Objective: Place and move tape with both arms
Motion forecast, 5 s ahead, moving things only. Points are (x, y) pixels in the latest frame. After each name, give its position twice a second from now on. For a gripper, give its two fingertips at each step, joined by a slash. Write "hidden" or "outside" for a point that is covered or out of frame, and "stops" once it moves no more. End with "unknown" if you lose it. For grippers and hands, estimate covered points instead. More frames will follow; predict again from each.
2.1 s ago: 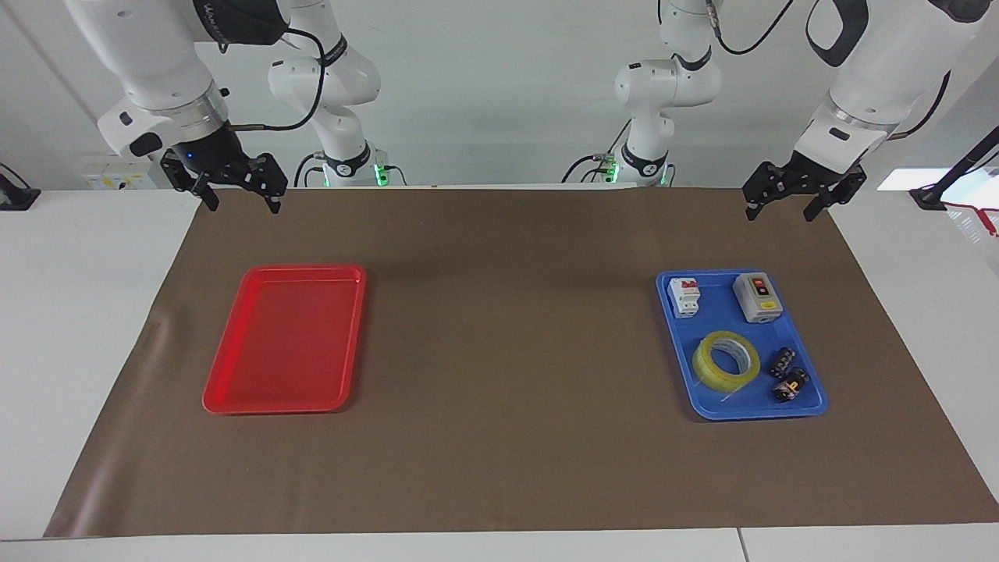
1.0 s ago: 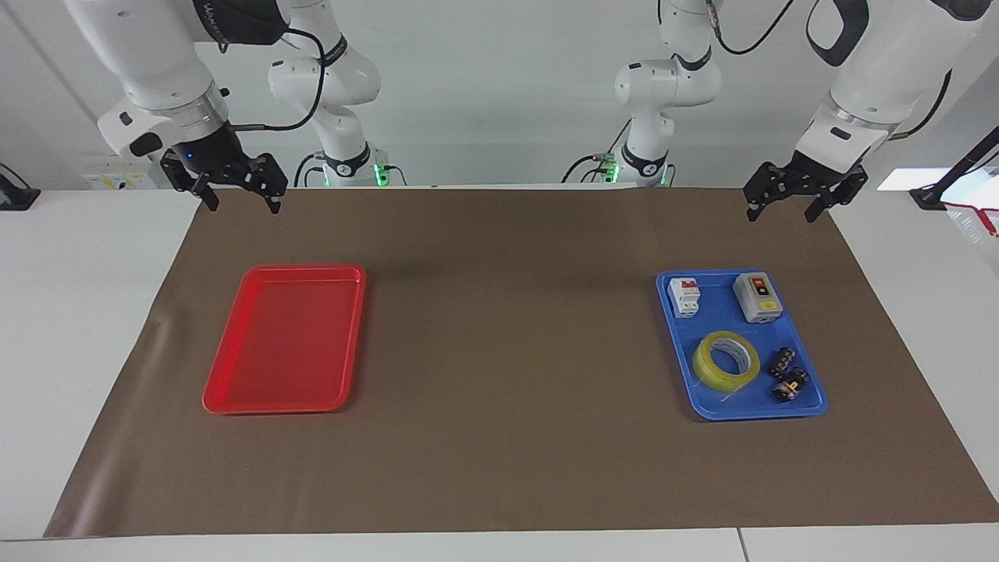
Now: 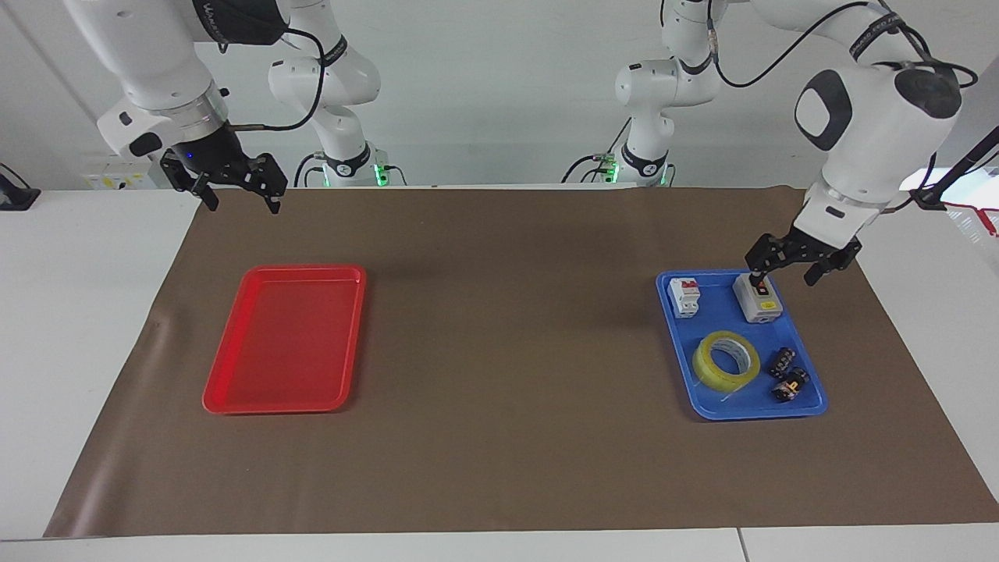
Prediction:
yellow tape roll: (726, 361) (726, 361) (726, 361) (726, 358) (726, 354) (728, 327) (652, 319) (568, 324) (539, 340) (531, 341) (524, 339)
robot's left gripper: (761, 276)/(812, 275) (753, 333)/(799, 330) (747, 347)/(790, 343) (741, 365)/(779, 359) (745, 362)/(755, 361) (749, 327)/(759, 326) (677, 319)/(686, 318) (582, 324)/(591, 322) (556, 340)/(564, 337) (545, 340)/(554, 337) (533, 340)/(560, 333)

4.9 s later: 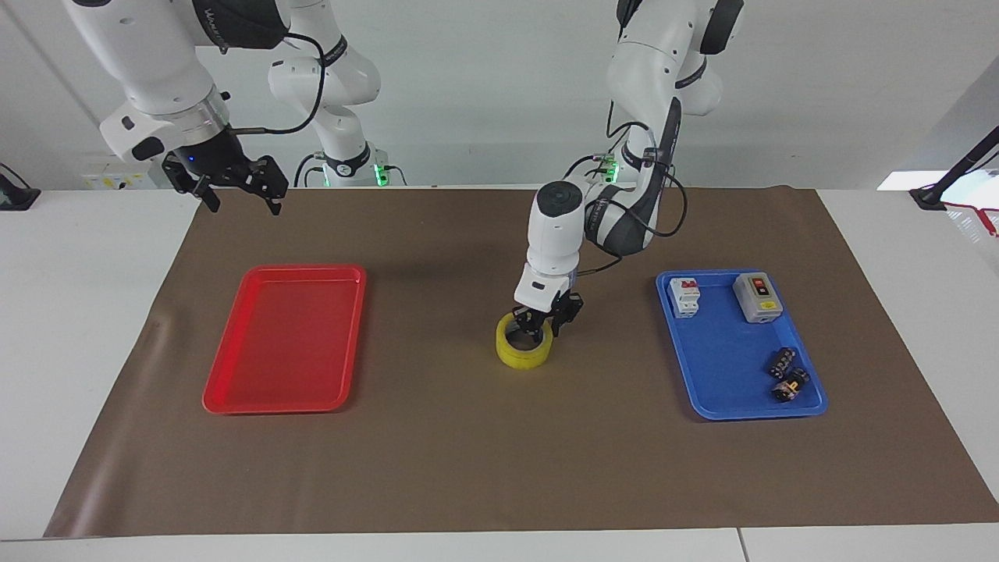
yellow tape roll: (524, 339) (524, 339) (524, 339) (524, 339) (524, 339) (524, 339) (523, 339) (516, 334) (445, 324) (324, 318) (295, 324)
robot's left gripper: (537, 340)/(553, 336) (560, 324)/(602, 311) (650, 290)/(696, 283) (712, 252)/(763, 249) (746, 226)/(800, 225) (747, 228)/(800, 228) (754, 225)/(806, 225) (753, 214)/(806, 216) stops
robot's right gripper: (217, 206)/(274, 209) (223, 214)/(280, 214) (320, 260)/(374, 250) (431, 294)/(478, 284) (479, 340)/(521, 331) (479, 350)/(518, 342) (488, 350)/(510, 345) (489, 346)/(499, 344) (418, 332)/(429, 331) (287, 333)/(299, 329) (271, 342)/(281, 338)

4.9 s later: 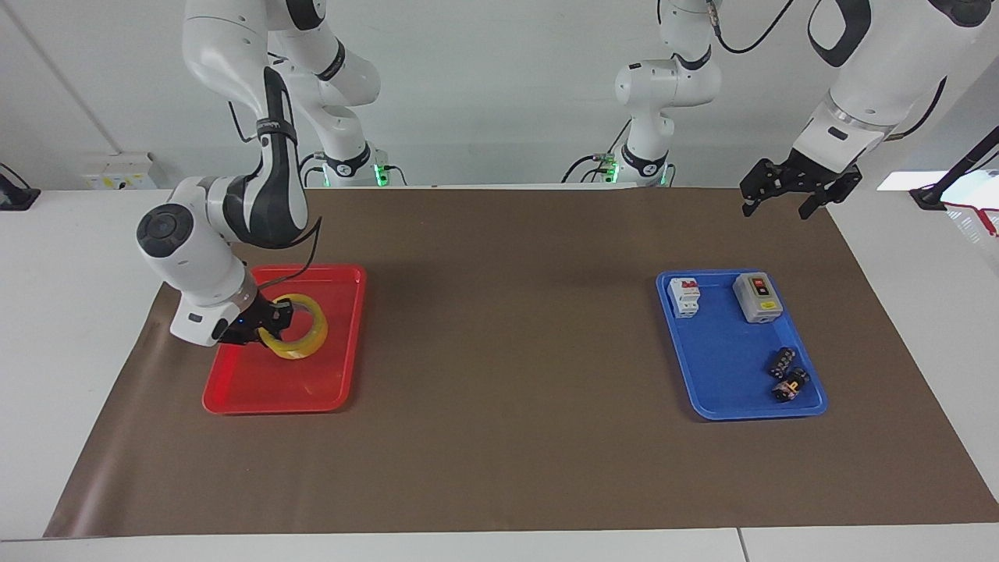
robot's right gripper: (267, 343)/(277, 339) (275, 338)/(285, 333) (273, 344)/(283, 339) (263, 346)/(289, 334) (258, 337)/(307, 324) (245, 295)/(299, 296) (198, 228)/(253, 234) (197, 207)/(252, 213) (204, 193)/(263, 199) stops

